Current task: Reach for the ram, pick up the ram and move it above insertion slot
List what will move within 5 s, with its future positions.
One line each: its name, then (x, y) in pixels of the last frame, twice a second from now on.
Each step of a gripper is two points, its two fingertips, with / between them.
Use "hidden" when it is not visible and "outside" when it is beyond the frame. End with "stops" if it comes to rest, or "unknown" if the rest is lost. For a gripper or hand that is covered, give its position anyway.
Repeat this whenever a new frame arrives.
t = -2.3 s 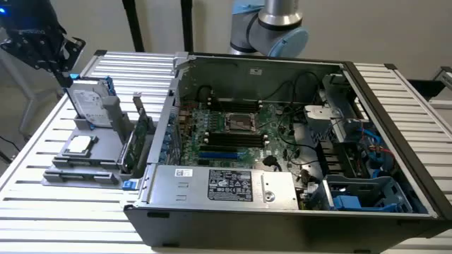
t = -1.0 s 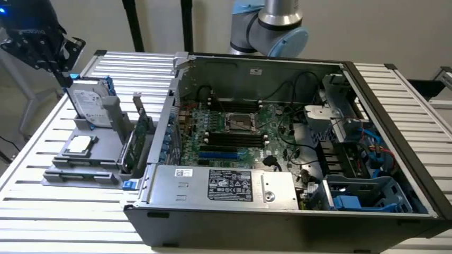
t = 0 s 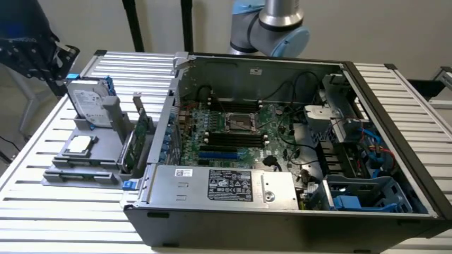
gripper: (63, 92)/(62, 92) (57, 101)/(57, 101) (52, 111)/(52, 111) (48, 124)/(48, 124) (46, 135)/(46, 135) (51, 142)/(51, 142) (53, 143)/(52, 143) (56, 144)/(55, 144) (60, 143)/(59, 143) stops

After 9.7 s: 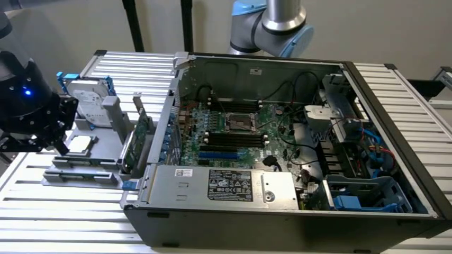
gripper: (62, 152)/(62, 153) (62, 153)/(62, 153) (63, 154)/(63, 154) (64, 155)/(64, 155) (67, 155)/(67, 155) (71, 151)/(71, 151) (70, 148)/(69, 149) (68, 149)/(68, 149) (65, 149)/(65, 149) (65, 148)/(64, 150) (69, 146)/(63, 156)

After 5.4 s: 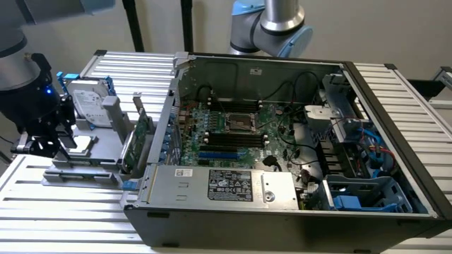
gripper: (70, 148)/(64, 159) (72, 151)/(66, 162) (73, 155)/(67, 166) (74, 159)/(68, 170) (75, 163)/(70, 175) (78, 166)/(72, 177) (80, 168)/(75, 179) (82, 170)/(77, 181) stops

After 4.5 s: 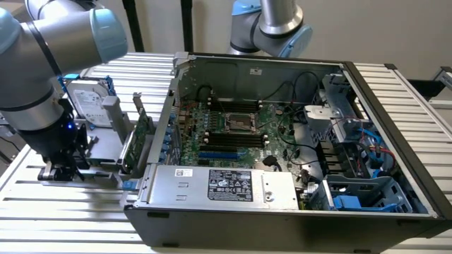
green RAM stick: (80, 176) (80, 176) (80, 176) (80, 176) (80, 176) (78, 174) (75, 170) (72, 167) (69, 162) (65, 155) (61, 148)
gripper: (83, 170)/(78, 181) (83, 171)/(78, 181) (81, 175)/(80, 177) (81, 176)/(80, 177) (81, 176)/(80, 177) (81, 176)/(80, 177) (81, 175)/(80, 176) (77, 169)/(76, 171) (72, 163)/(72, 165) (68, 156)/(68, 158) (64, 149)/(63, 151)

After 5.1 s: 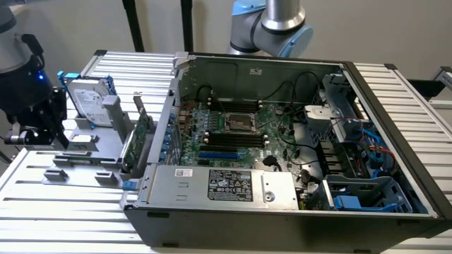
green RAM stick: (60, 146) (60, 138) (67, 130) (75, 121) (83, 112) (93, 105) (106, 103) (120, 102) (135, 102) (150, 102) (162, 102)
gripper: (63, 148)/(63, 149) (62, 139)/(61, 141) (70, 131)/(69, 133) (79, 123)/(78, 124) (88, 114)/(88, 115) (99, 105)/(98, 107) (112, 102)/(111, 103) (126, 101)/(125, 102) (141, 101)/(140, 103) (156, 102)/(156, 103) (171, 102)/(171, 104)

